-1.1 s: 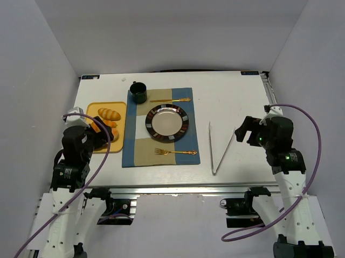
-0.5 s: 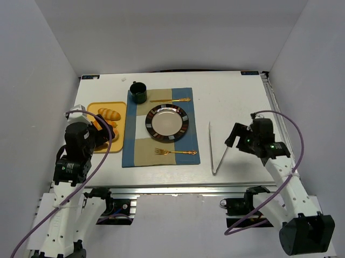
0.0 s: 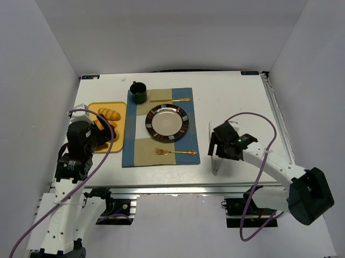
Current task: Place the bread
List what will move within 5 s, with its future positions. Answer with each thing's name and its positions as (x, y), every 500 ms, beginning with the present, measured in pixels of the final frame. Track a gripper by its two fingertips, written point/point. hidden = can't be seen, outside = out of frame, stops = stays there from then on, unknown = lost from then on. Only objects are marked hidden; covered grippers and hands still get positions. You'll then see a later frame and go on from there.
metal tongs: (219, 148) (219, 148) (218, 148) (218, 146) (194, 124) (133, 130) (123, 137) (123, 141) (126, 141) (138, 131) (178, 126)
round bread bun: (112, 134) (112, 134) (112, 134) (112, 134) (112, 134) (112, 134) (112, 134) (112, 134) (113, 134) (123, 118) (170, 115)
robot's left gripper: (94, 133)/(112, 127) (94, 134)/(112, 127) (94, 135)/(112, 128) (94, 135)/(112, 128) (89, 130)/(108, 122) (60, 125)/(79, 111) (63, 128)/(82, 114) (63, 128)/(83, 115) (64, 128)/(83, 115) (65, 128)/(85, 115) (69, 128)/(88, 116)
robot's right gripper: (212, 153)/(228, 156) (210, 151)/(227, 154) (208, 152)/(224, 155) (214, 153)/(221, 154) (191, 125)/(199, 124) (133, 138)/(138, 134) (123, 142)/(130, 136) (124, 147)/(132, 140) (128, 146)/(133, 141) (140, 130)/(145, 127) (178, 130)/(183, 128)

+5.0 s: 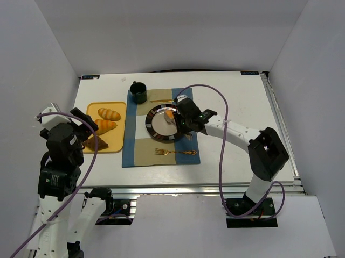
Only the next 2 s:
metal tongs: (178, 126) (177, 127) (182, 122) (219, 136) (218, 148)
robot's left gripper: (68, 128)/(88, 116) (69, 128)/(88, 116) (69, 128)/(89, 116) (75, 125)/(94, 114) (79, 128)/(98, 118)
robot's right gripper: (178, 129)/(183, 128) (176, 131)/(184, 129) (180, 125)/(190, 122) (215, 144)/(226, 145) (211, 155)/(226, 156)

